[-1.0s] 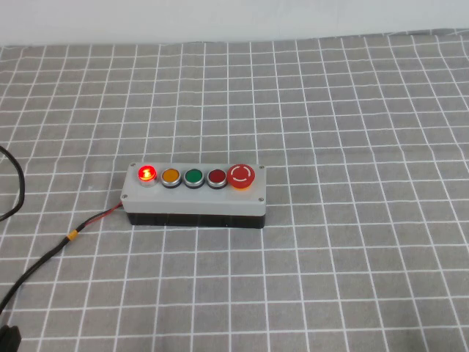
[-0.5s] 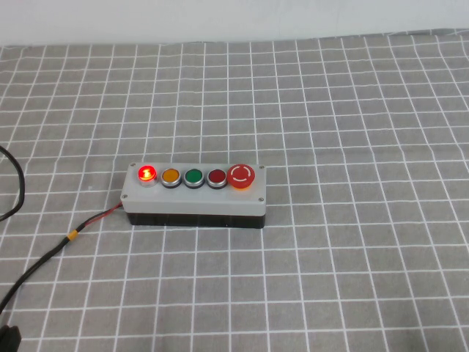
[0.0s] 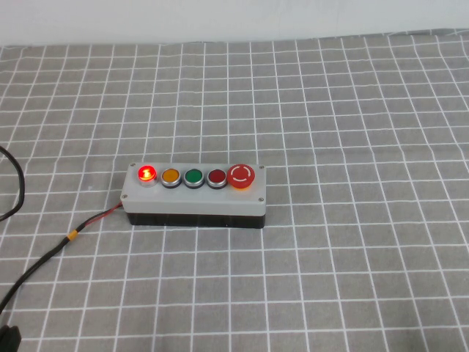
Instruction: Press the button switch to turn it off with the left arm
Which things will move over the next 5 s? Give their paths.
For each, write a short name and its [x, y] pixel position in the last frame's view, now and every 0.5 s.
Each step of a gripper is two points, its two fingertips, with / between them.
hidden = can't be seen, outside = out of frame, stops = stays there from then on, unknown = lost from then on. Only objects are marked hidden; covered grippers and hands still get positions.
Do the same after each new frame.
robot's left gripper: [14, 340]/[14, 340] [17, 316]/[17, 316] [24, 295]/[24, 295] [81, 225]/[81, 225] [133, 157]/[133, 157] [149, 167]/[149, 167] [149, 170]/[149, 170] [148, 171]/[148, 171] [147, 161]/[147, 161] [132, 106]/[132, 106] [58, 214]/[58, 214]

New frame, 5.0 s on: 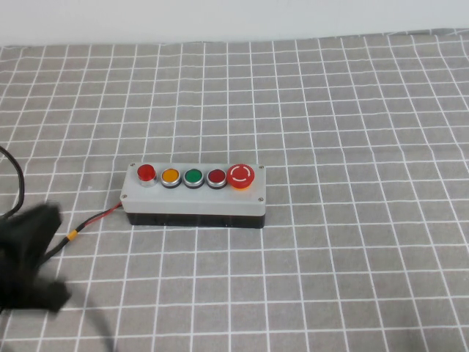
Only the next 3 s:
robot's left gripper: [58, 214]/[58, 214] [37, 292]/[37, 292] [43, 304]/[43, 304] outside [14, 339]/[14, 339] stops

